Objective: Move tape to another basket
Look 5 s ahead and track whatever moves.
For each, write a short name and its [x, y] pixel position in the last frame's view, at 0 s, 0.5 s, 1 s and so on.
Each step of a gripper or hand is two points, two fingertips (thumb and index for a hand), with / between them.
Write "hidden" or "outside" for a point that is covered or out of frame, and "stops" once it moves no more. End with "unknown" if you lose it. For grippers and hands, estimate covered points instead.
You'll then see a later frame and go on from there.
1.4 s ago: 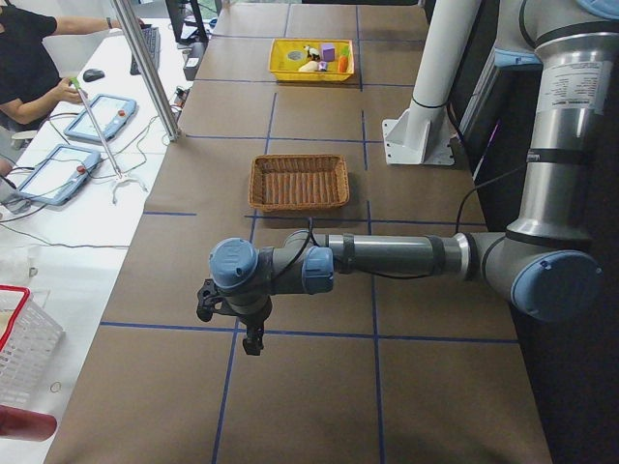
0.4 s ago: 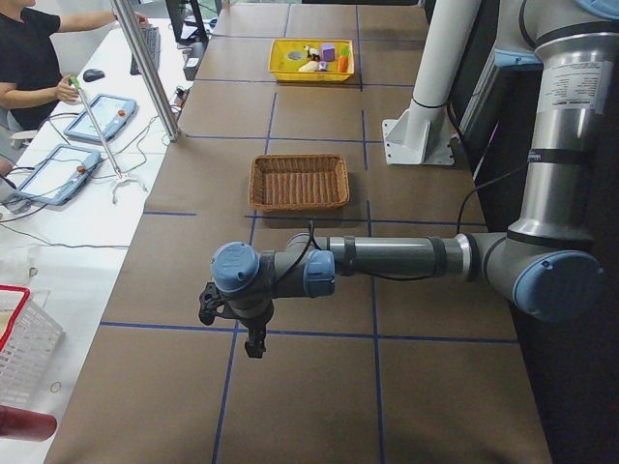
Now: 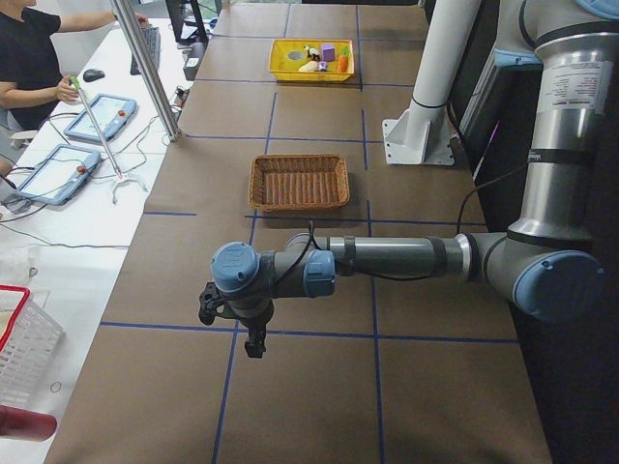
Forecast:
yellow tape roll: [295, 59] [295, 59] [295, 59] [295, 59] [295, 59] [295, 59] [295, 59] [294, 59] [293, 58] [290, 55] [287, 48]
left gripper: [254, 357]/[256, 351] [254, 355]/[256, 349] [253, 354]/[255, 348] [252, 353]/[254, 347] [252, 353]/[254, 347] [252, 353]/[254, 347] [252, 353]/[254, 347] [252, 352]/[253, 346] [251, 351]/[253, 345] [248, 334]/[250, 329] [242, 300]/[245, 296]
right gripper: outside outside outside [289, 20]/[289, 17] [290, 33]/[290, 30] [292, 46]/[292, 43] [293, 55]/[293, 51] [293, 54]/[293, 51] [292, 54]/[292, 50] [291, 50]/[291, 47] [288, 42]/[289, 40]
hand on the right: [141, 22]/[150, 24] [127, 20]/[132, 15] [113, 18]/[114, 6] [111, 17]/[111, 4] [123, 19]/[127, 10] [135, 20]/[142, 16] [136, 28]/[145, 28] [112, 49]/[120, 53] [89, 70]/[96, 78] [77, 79]/[83, 90] [77, 78]/[81, 88]

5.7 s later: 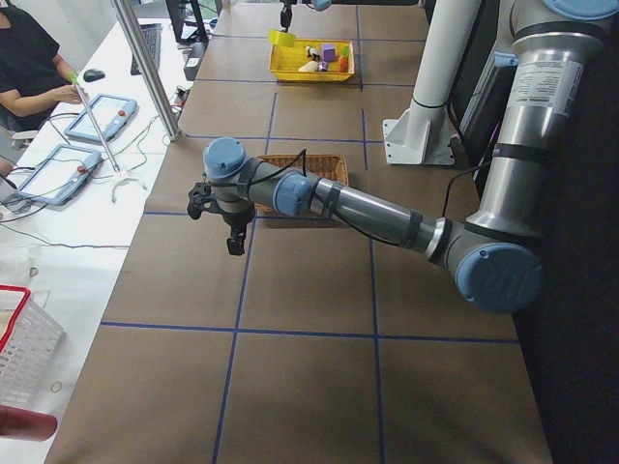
yellow tape roll: [281, 39] [290, 45] [298, 51] [313, 49] [332, 46] [344, 45] [348, 49] [353, 54] [353, 55] [349, 57] [341, 63]
left gripper: [235, 254]/[238, 251] [262, 196]/[267, 193] [289, 137]/[296, 135] [310, 103]/[317, 102] [328, 78]/[335, 77] [340, 62]/[347, 62] [343, 57]/[350, 57] [346, 53]/[353, 53] [347, 50]/[353, 51] [344, 49]/[348, 50] [335, 55]/[339, 56]
right gripper: [284, 33]/[285, 31] [293, 38]/[295, 35] [302, 42]/[304, 39] [316, 40]/[318, 37] [332, 36]/[332, 32] [343, 36]/[343, 32] [347, 39]/[347, 35] [352, 43]/[352, 38] [354, 45]/[354, 39] [352, 46]/[352, 39] [343, 48]/[343, 42]
hand on the left: [75, 86]/[83, 97] [75, 86]/[83, 97] [75, 86]/[83, 97] [71, 81]/[77, 91] [64, 75]/[68, 83] [63, 73]/[66, 80] [66, 77]/[70, 83] [70, 80]/[75, 85] [71, 81]/[76, 86] [70, 80]/[75, 86] [68, 85]/[73, 90]

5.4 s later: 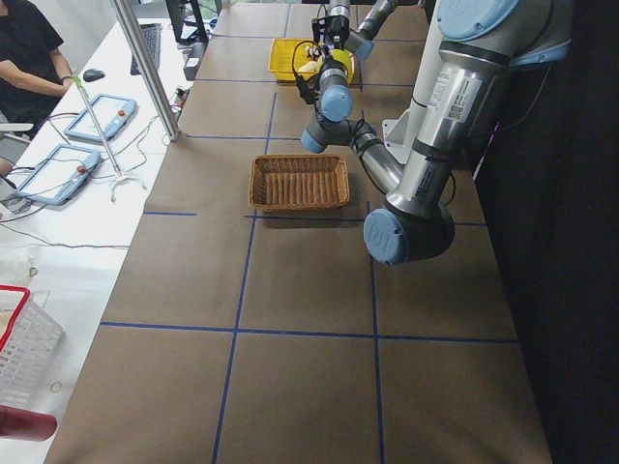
yellow tape roll: [336, 67] [317, 88] [299, 110] [292, 137] [292, 156] [295, 168] [297, 179] [298, 186] stops
left gripper: [328, 59]/[332, 60] [312, 80]/[316, 80] [296, 101]/[300, 101] [290, 127]/[294, 127] [290, 146]/[294, 146] [293, 160]/[296, 158] [295, 174]/[297, 170] [292, 181]/[295, 177] [275, 186]/[279, 185] [271, 226]/[275, 224] [270, 275]/[273, 271]
right gripper: [336, 49]/[336, 44] [310, 52]/[311, 47] [285, 54]/[286, 50] [279, 40]/[279, 37] [280, 29]/[280, 26] [282, 23]/[282, 21] [283, 18]/[283, 15] [286, 14]/[286, 11] [294, 7]/[294, 5] outside outside
hand on the left: [66, 88]/[71, 93] [61, 95]/[66, 100] [57, 102]/[61, 108] [52, 112]/[55, 118] [49, 116]/[51, 122] [48, 117]/[50, 123] [48, 118]/[49, 123] [48, 117]/[49, 123] [46, 116]/[48, 121] [43, 119]/[44, 125] [39, 123]/[38, 131]
hand on the right: [73, 79]/[73, 88] [74, 77]/[75, 85] [76, 75]/[77, 83] [82, 65]/[79, 73] [85, 60]/[80, 68] [85, 60]/[80, 68] [84, 61]/[79, 68] [83, 62]/[79, 70] [79, 70]/[77, 78] stops

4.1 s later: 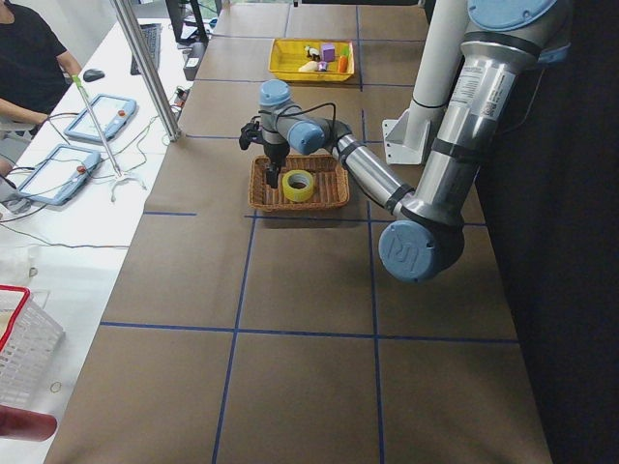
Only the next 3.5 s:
left gripper: [271, 188]/[276, 187] [270, 237]/[274, 234] [270, 286]/[273, 282] [270, 335]/[272, 330] [271, 345]/[273, 340] [272, 350]/[274, 345] [274, 354]/[275, 349] [275, 357]/[276, 351]
hand on the left: [45, 116]/[48, 121] [42, 120]/[43, 127] [39, 124]/[37, 133] [35, 128]/[32, 139] [35, 130]/[31, 140] [40, 125]/[37, 135] [63, 98]/[68, 108] [74, 83]/[84, 94]

